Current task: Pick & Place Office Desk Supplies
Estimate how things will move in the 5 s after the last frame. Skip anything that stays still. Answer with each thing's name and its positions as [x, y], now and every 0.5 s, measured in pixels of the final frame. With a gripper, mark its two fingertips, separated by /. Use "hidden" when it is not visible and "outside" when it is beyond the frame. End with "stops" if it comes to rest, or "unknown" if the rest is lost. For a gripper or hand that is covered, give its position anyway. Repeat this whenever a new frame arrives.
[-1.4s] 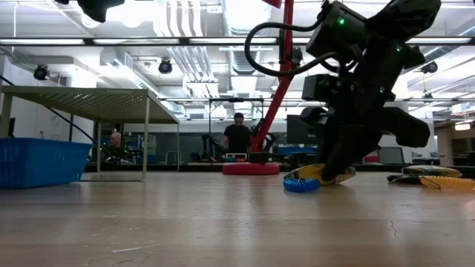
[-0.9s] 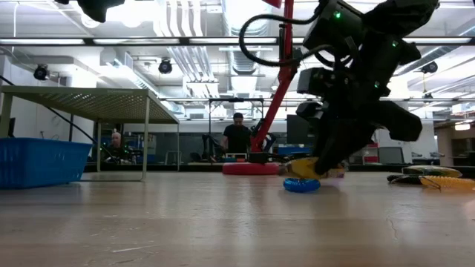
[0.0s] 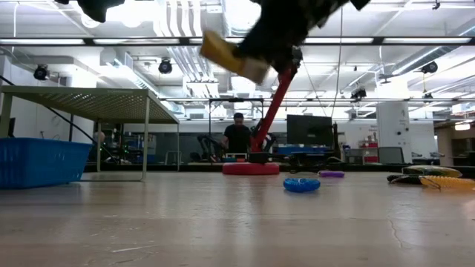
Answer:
yellow and green crayon box: [234, 57] [230, 39] [225, 21] [221, 2] [143, 55] [65, 108] [55, 160] [50, 174] [52, 183] stops
robot's right gripper: [233, 54]/[233, 60] outside outside outside [137, 8]/[141, 16] [69, 110]/[76, 113] [45, 157]/[54, 157] [46, 168]/[56, 168] [38, 165]/[60, 167] [37, 146]/[60, 149] [51, 88]/[70, 96]

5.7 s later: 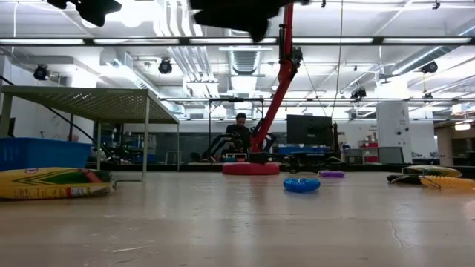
yellow and green crayon box: [52, 183] [52, 183] [52, 183] [52, 183] [52, 183] [52, 183] [52, 183] [52, 183] [54, 179] [56, 175] [68, 145]
robot's left gripper: [122, 9]/outside [122, 9]/outside [122, 7]/outside [128, 38]/[116, 12] [122, 82]/[105, 61] [96, 118]/[72, 96] [83, 166]/[65, 155] [67, 177]/[33, 170] [66, 193]/[37, 194] [69, 182]/[51, 181] [80, 151]/[66, 148]
robot's right gripper: [189, 3]/[193, 17] [275, 7]/[274, 18] [290, 16]/[287, 26] stops

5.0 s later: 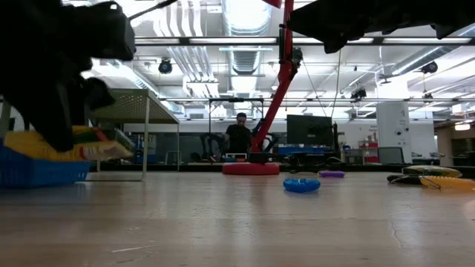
yellow and green crayon box: [68, 145] [24, 95] hidden hidden hidden hidden hidden hidden hidden hidden hidden
robot's left gripper: [80, 151]/[66, 148] [12, 100]/outside outside outside outside outside [53, 69]/[35, 48] [158, 36]/[146, 20] [203, 37]/[197, 22] [158, 7]/outside [145, 9]/outside

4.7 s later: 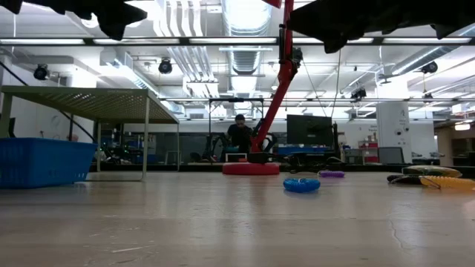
robot's left gripper: [147, 13]/outside [145, 12]/outside [144, 14]/outside [138, 34]/[123, 20] [138, 32]/[124, 16] [131, 48]/[116, 35] [129, 53]/[114, 40] stops
robot's right gripper: [289, 17]/[286, 24] [290, 10]/[287, 20] [335, 61]/[337, 66] [383, 73]/[385, 75] [387, 84]/[387, 84] [387, 83]/[387, 84] [387, 83]/[387, 84] [387, 83]/[387, 84] [386, 83]/[386, 83] [395, 88]/[394, 88] [433, 127]/[425, 122]

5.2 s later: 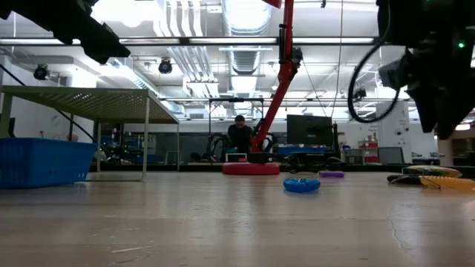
robot's right gripper: [443, 140]/[429, 134] [441, 152]/[423, 145] [426, 128]/[408, 120] [418, 131]/[402, 128] [420, 156]/[402, 151] [410, 150]/[395, 148] [423, 162]/[410, 157] [426, 175]/[408, 166] [422, 181]/[407, 172] [425, 181]/[412, 173] [421, 180]/[414, 174]

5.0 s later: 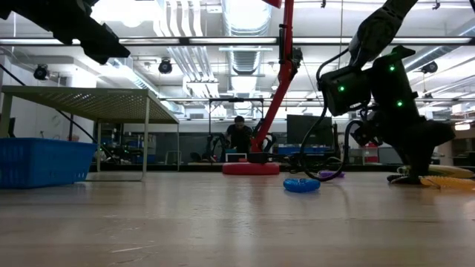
yellow and green crayon box: [436, 173] [433, 169] [430, 165] [369, 121] [297, 66] [269, 11] [137, 9] [34, 16] hidden hidden hidden
robot's right gripper: [421, 180]/[414, 174] [420, 179]/[416, 175] [411, 170]/[407, 167] [366, 126]/[365, 129] [281, 46]/[280, 56] outside outside outside outside outside outside

